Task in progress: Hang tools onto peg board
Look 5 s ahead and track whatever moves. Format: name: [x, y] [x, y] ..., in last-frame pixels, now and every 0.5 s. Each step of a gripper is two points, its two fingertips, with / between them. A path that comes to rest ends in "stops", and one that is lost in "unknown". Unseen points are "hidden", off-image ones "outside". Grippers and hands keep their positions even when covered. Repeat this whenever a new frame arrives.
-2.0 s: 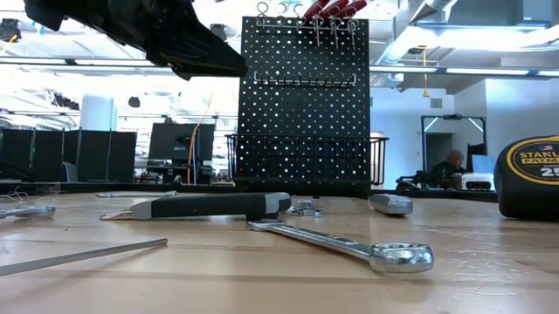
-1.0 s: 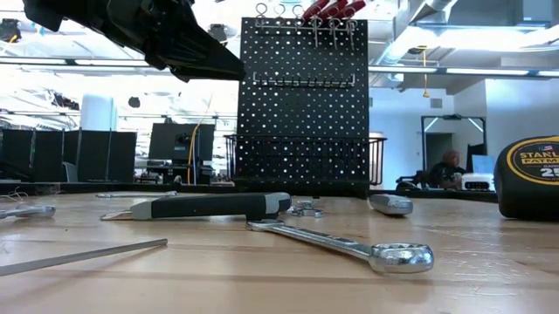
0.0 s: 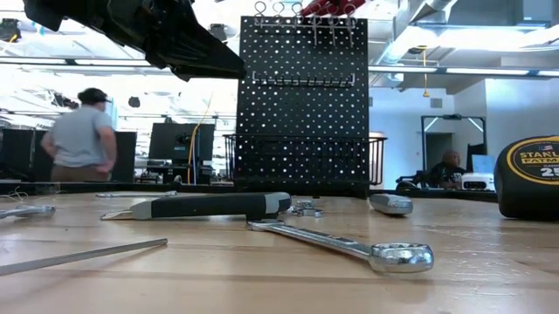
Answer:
red T-handle hex key: [44, 263] [44, 263] [44, 263] [44, 263] [44, 263] [44, 263] [44, 263] [44, 263] [44, 263] [42, 248] [41, 219]
robot's left gripper: [246, 75]/[245, 69] [246, 75]/[245, 69] [246, 75]/[244, 69] [246, 75]/[244, 70] [246, 75]/[244, 70] [240, 68]/[236, 63] outside outside outside outside [8, 86]/outside
robot's right gripper: outside outside outside outside outside outside [345, 39]/[324, 44] [235, 30]/[200, 70] [226, 21]/[184, 75] outside [228, 60]/[201, 76]

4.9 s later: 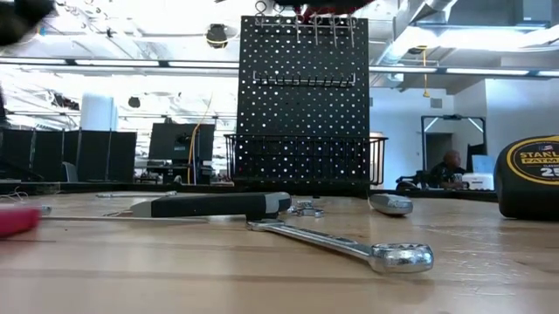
red T-handle hex key: [39, 220] [49, 218] [59, 216] [57, 220] [53, 220] [44, 218] [75, 176] [173, 7] hidden hidden hidden
robot's left gripper: [7, 122]/outside [45, 154]/[22, 160] [50, 201]/[42, 211] [74, 164]/[42, 179] [33, 186]/[12, 196] [36, 221]/[20, 233] [52, 203]/[38, 211] outside outside outside outside
robot's right gripper: [312, 3]/[257, 35] [152, 201]/[162, 192] [282, 97]/[274, 95] [398, 113]/[363, 98] [400, 116]/[366, 100] [406, 115]/[370, 98] outside/[484, 81] [526, 78]/[485, 56] [426, 86]/[420, 59] [389, 100]/[392, 75] [392, 98]/[394, 73]

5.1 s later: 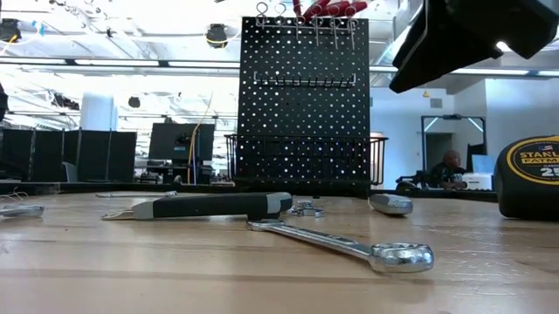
robot's left gripper: outside outside outside outside outside outside outside [175, 88]/[175, 93] [132, 150]/[134, 157] [107, 168]/[113, 175] [118, 171]/[125, 172]
robot's right gripper: [391, 98]/[394, 73] [391, 98]/[394, 73] [392, 98]/[394, 73] [392, 98]/[395, 73] [393, 98]/[395, 73] [415, 104]/[412, 75] [431, 127]/[435, 109] [343, 141]/[346, 128] [277, 95]/[281, 101] [281, 104]/[284, 108] [281, 107]/[282, 107]

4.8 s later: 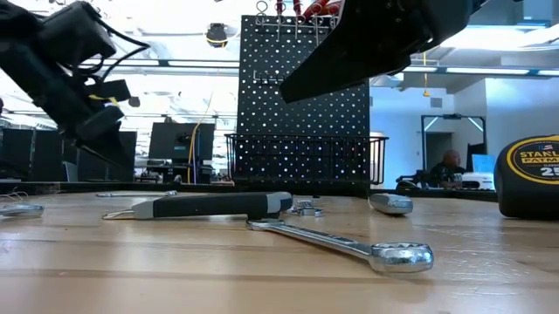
silver combination wrench: [136, 194] [140, 194] [144, 194] [148, 194] [150, 196] [148, 200] [144, 201] [144, 201] [142, 200] [135, 197] [135, 197]
robot's left gripper: [122, 162]/[129, 164] [140, 169]/[146, 171] [156, 185]/[161, 190] [170, 183]/[176, 185] [177, 200]/[180, 200] [189, 163]/[175, 150] [134, 180]/[133, 185] [131, 154]/[129, 155] [143, 152]/[139, 155] [139, 157]/[129, 160] [118, 184]/[97, 190]
robot's right gripper: [282, 106]/[283, 107] [281, 108]/[282, 107] [281, 108]/[282, 107] [281, 108]/[283, 108] [281, 108]/[283, 109] [275, 104]/[278, 108] [179, 96]/[188, 108] [164, 185]/[165, 185] [163, 180]/[163, 180] [167, 213]/[168, 213] [166, 214]/[166, 214]

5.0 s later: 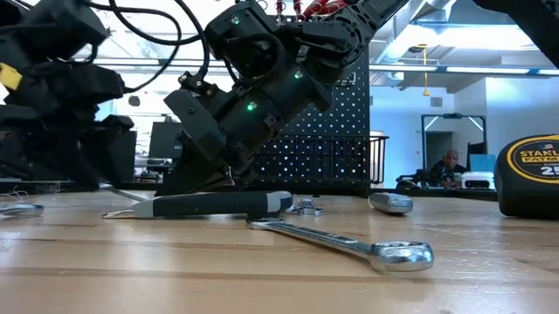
silver combination wrench: [135, 197] [135, 197] [137, 200] [140, 189] hidden hidden hidden hidden [270, 105] [263, 105] [256, 104]
robot's left gripper: [118, 184]/[97, 190] [124, 203]/[102, 209] [116, 202]/[111, 203] [112, 204]/[109, 205] [203, 101]/[204, 101] [238, 77]/[240, 77] [240, 88]/[242, 88] [242, 95]/[244, 96] [236, 99]/[246, 101] [225, 65]/[236, 70] [169, 90]/[172, 93]
robot's right gripper: [166, 214]/[166, 214] [166, 214]/[166, 214] [165, 213]/[166, 213] [209, 170]/[211, 171] [371, 145]/[372, 144] [373, 143]/[373, 142] [373, 139]/[374, 138] [372, 139]/[373, 138] [372, 139]/[373, 138] [375, 138]/[375, 137] [312, 132]/[316, 137]

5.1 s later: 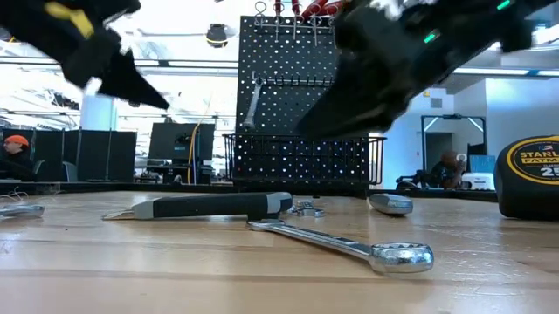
small silver wrench: [288, 208] [288, 208] [288, 208] [287, 208] [280, 176] [270, 122] [282, 82] [285, 80] [285, 86] [283, 92] [280, 95]
short chrome wrench: [307, 209] [307, 209] [308, 209] [310, 209] [314, 209] [319, 209] stops
robot's left gripper: [167, 102]/[170, 107] [66, 167]/[42, 174] [96, 148]/[79, 156] [138, 111]/[133, 117] [139, 119]/[134, 128] [145, 118]/[138, 125] [144, 119]/[138, 125] [148, 119]/[143, 125] [150, 119]/[147, 126] stops
robot's right gripper: [293, 143]/[300, 149] [219, 180]/[241, 181] [236, 200]/[256, 198] [242, 237]/[245, 236] [208, 185]/[209, 185] [211, 128]/[213, 128] [271, 62]/[273, 63] [275, 71]/[277, 72] [278, 73]/[280, 73] [276, 84]/[278, 84] [267, 74]/[270, 75]

